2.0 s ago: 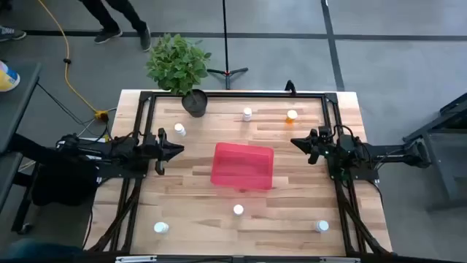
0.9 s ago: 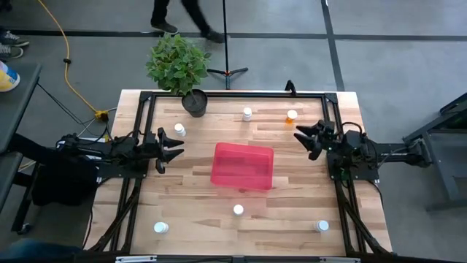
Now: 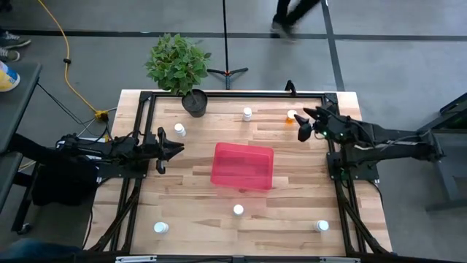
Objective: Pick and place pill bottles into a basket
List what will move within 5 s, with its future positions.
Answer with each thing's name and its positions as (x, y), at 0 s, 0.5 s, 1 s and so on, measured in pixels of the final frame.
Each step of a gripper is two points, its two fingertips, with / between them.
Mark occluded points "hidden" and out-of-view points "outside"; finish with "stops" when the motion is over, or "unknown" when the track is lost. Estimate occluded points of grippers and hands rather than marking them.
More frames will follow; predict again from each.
robot's right gripper: (293, 114)/(302, 108) (288, 103)/(297, 100) (285, 87)/(294, 84) (289, 89)/(299, 88) (289, 92)/(300, 91) (302, 77)/(314, 75) (297, 87)/(308, 84) (294, 90)/(305, 86) (290, 94)/(303, 87) (291, 108)/(304, 102) (286, 115)/(299, 109)

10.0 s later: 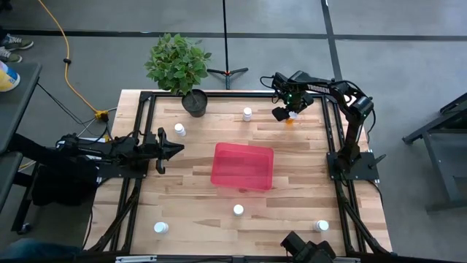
robot's right gripper: (288, 119)/(296, 114) (288, 118)/(296, 115) (288, 118)/(295, 115) (289, 119)/(296, 115) (290, 120)/(297, 116) (290, 120)/(298, 116) (290, 121)/(297, 117) (288, 116)/(295, 112) (287, 108)/(294, 105) (284, 110)/(290, 105) (280, 117)/(286, 112)

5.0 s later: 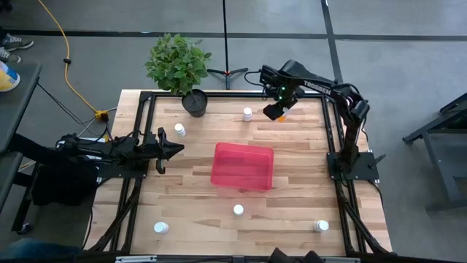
orange pill bottle with white cap: (283, 114) (277, 123) (274, 134) (270, 142) (267, 147) (265, 148) (264, 149) (263, 150) (262, 154) (260, 158) (259, 159)
robot's right gripper: (280, 117)/(286, 112) (274, 127)/(280, 121) (271, 136)/(276, 130) (266, 145)/(271, 139) (262, 151)/(267, 144) (257, 150)/(262, 144) (257, 153)/(262, 146) (257, 152)/(262, 145) (257, 158)/(262, 151) (257, 161)/(261, 153) (255, 163)/(259, 154)

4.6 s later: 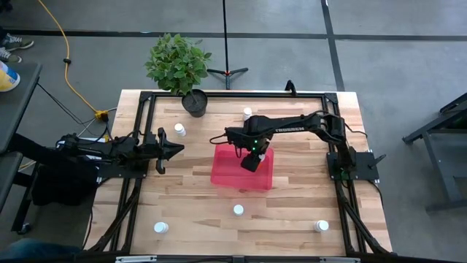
robot's right gripper: (257, 161)/(261, 154) (255, 163)/(259, 155) (255, 164)/(261, 153) (255, 165)/(262, 153) (241, 153)/(248, 140) (233, 147)/(240, 134) (235, 147)/(240, 134) (246, 145)/(251, 132) (248, 141)/(254, 129) (253, 130)/(262, 120) (257, 132)/(266, 123)

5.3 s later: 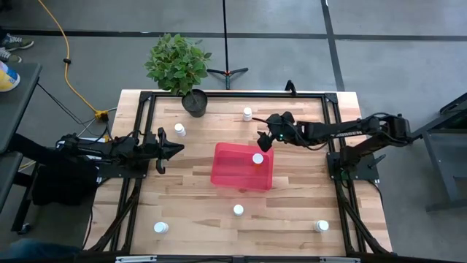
robot's right gripper: (257, 131)/(267, 122) (251, 128)/(260, 120) (247, 120)/(256, 112) (245, 115)/(254, 107) (243, 112)/(251, 103) (244, 113)/(251, 103) (239, 110)/(248, 101) (240, 108)/(250, 101) (240, 106)/(249, 100) (242, 107)/(252, 101) (243, 112)/(253, 105)

